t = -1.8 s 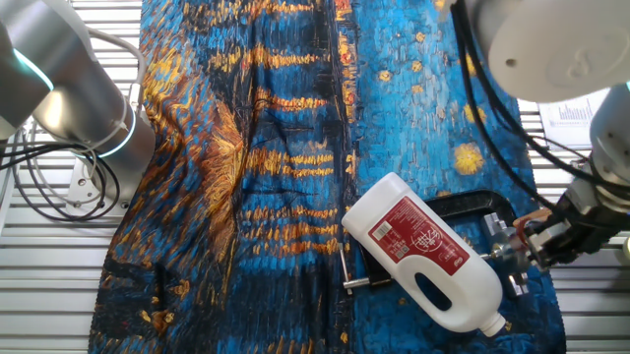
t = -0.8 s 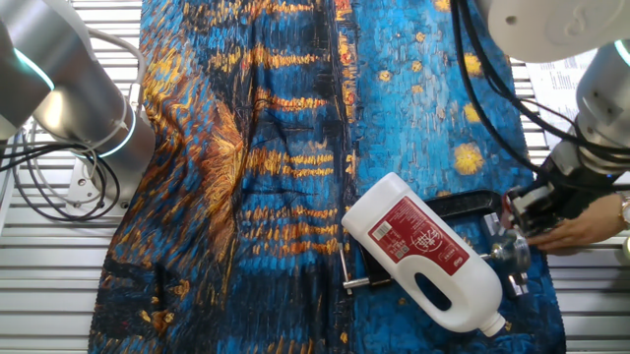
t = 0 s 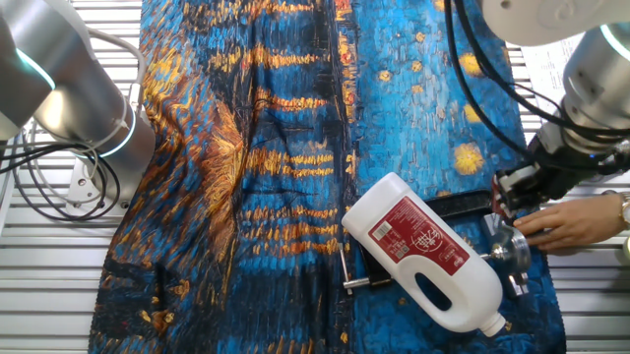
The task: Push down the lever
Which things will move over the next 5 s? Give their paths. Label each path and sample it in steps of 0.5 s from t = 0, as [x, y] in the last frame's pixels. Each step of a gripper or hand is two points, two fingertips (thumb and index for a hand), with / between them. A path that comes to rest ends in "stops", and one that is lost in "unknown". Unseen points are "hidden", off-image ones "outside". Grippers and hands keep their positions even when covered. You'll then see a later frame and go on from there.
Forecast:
metal lever with red handle: [498, 211] [495, 206] [493, 204] [491, 202] [490, 202] [490, 202] [490, 202] [490, 201] [487, 198] [483, 195] [481, 194]
gripper: [511, 209]/[524, 206] [503, 200]/[516, 197] [500, 194]/[512, 192] [493, 188]/[506, 186] [494, 188]/[507, 186] [494, 189]/[507, 185] [493, 189]/[506, 185] [495, 189]/[507, 184] [494, 181]/[506, 177] [491, 167]/[501, 164] [489, 163]/[493, 161]

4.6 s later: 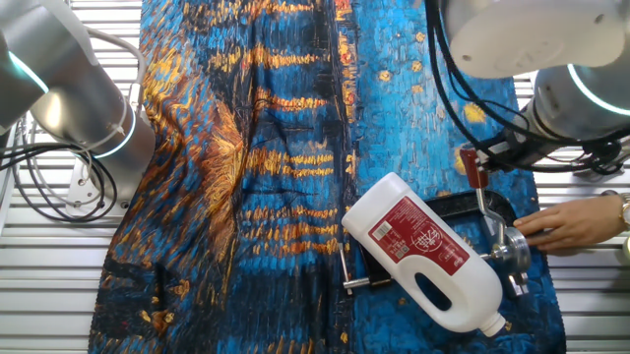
metal lever with red handle: [482, 195] [481, 194] [480, 193] [478, 193] [476, 192] [473, 192] [470, 192] [468, 193] [466, 194] stops
gripper: [491, 167]/[501, 164] [489, 163]/[493, 161] [480, 165]/[487, 162] [473, 164]/[484, 159] [467, 160]/[478, 156] [463, 161]/[473, 157] [459, 161]/[470, 158] [457, 163]/[467, 160] [454, 165]/[464, 162] [450, 166]/[460, 163] [447, 168]/[456, 165]

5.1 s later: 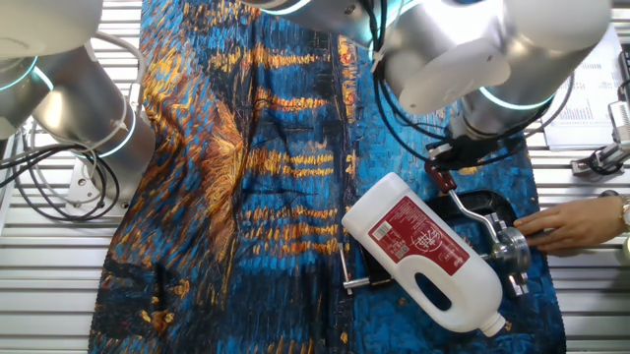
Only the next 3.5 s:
human hand with wristwatch: [539, 211]/[513, 224] [539, 211]/[513, 224] [533, 218]/[520, 231] [602, 201]/[586, 202] outside outside outside outside
gripper: [445, 169]/[454, 167] [449, 168]/[449, 168] [461, 158]/[461, 158] [480, 154]/[480, 154] [501, 154]/[501, 154] [506, 166]/[506, 166] [498, 196]/[498, 196] [473, 206]/[473, 206]

